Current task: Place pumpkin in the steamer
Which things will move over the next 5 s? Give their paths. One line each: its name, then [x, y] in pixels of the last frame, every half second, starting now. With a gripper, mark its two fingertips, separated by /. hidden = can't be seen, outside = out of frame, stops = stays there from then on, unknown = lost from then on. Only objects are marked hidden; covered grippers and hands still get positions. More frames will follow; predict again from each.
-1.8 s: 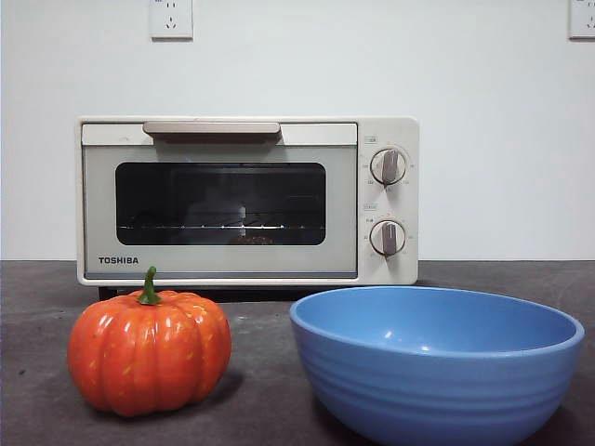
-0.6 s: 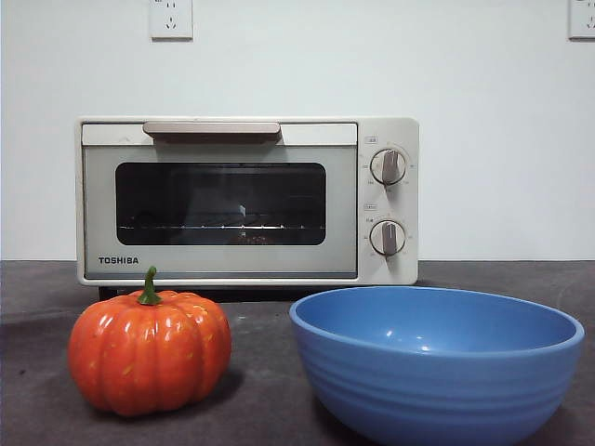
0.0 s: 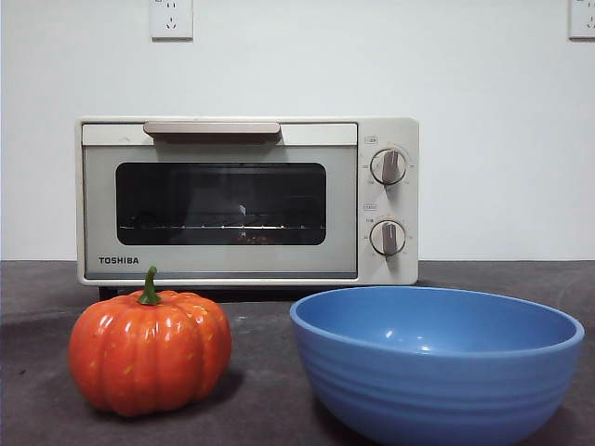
orange toy pumpkin: [150, 349] [150, 349] [150, 349] [150, 349] [150, 349] [169, 333] [275, 111] [371, 216] [418, 328] [421, 347] [420, 346]
right gripper: outside [450, 1]/[476, 41] [180, 66]/[266, 127] [86, 253]/[201, 261] [72, 367]/[197, 336] [93, 363]/[208, 329] [212, 117]/[313, 129] [312, 235]/[401, 225] [359, 359]/[441, 326] [355, 238]/[433, 229] [447, 73]/[520, 104]

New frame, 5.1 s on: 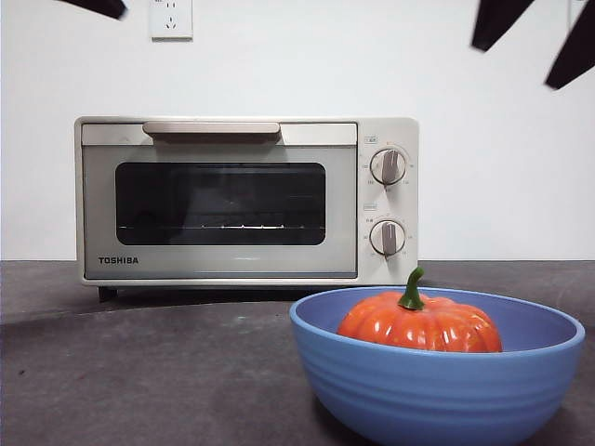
toaster oven door with window: [219, 201] [219, 201] [219, 201] [219, 201] [219, 201] [216, 200] [201, 220] [193, 254] [195, 297] stops
left gripper: [120, 18]/[125, 11] [179, 73]/[184, 67] [193, 112]/[199, 105] [195, 119]/[201, 113] [198, 124]/[203, 119] [203, 128]/[209, 121] [176, 184]/[186, 178] [152, 201]/[162, 196] [158, 156]/[167, 151] outside outside
right gripper: [480, 49]/[551, 87] outside outside outside outside outside outside outside outside [501, 220]/[575, 245] [487, 274]/[545, 292]

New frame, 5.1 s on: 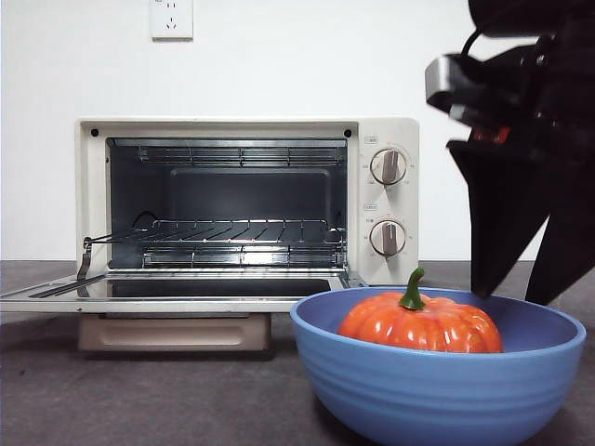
orange toy pumpkin: [420, 346] [418, 343] [361, 211] [247, 150] [238, 176] [246, 192] [247, 200] stops
blue ribbed bowl: [437, 365] [436, 364] [371, 227] [251, 162] [238, 186] [245, 201] [246, 206] stops
right gripper: [481, 296]/[532, 311] [502, 334]/[518, 328] [449, 207]/[461, 202] [323, 156]/[330, 156] [303, 181]/[308, 182] [305, 191]/[309, 194] [289, 178]/[314, 195] [301, 109]/[331, 119] outside outside outside

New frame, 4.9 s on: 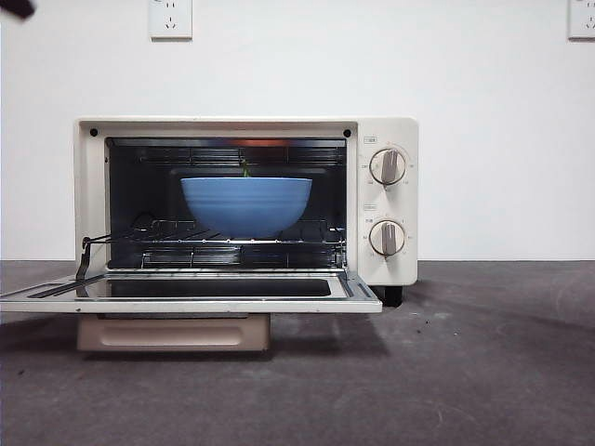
orange toy pumpkin: [246, 201] [246, 201] [246, 201] [249, 199] [254, 186] [258, 194] stops
blue ribbed bowl: [246, 206] [246, 206] [246, 206] [249, 205] [254, 191] [258, 199] stops
toaster oven door with window: [195, 297] [195, 297] [195, 297] [197, 290] [207, 215] [219, 201] stops
left gripper: outside outside [19, 309]/[25, 303] [38, 316]/[43, 310] [77, 229]/[82, 222] [88, 181]/[92, 174] [85, 123]/[89, 116] [71, 65]/[76, 57] outside outside outside

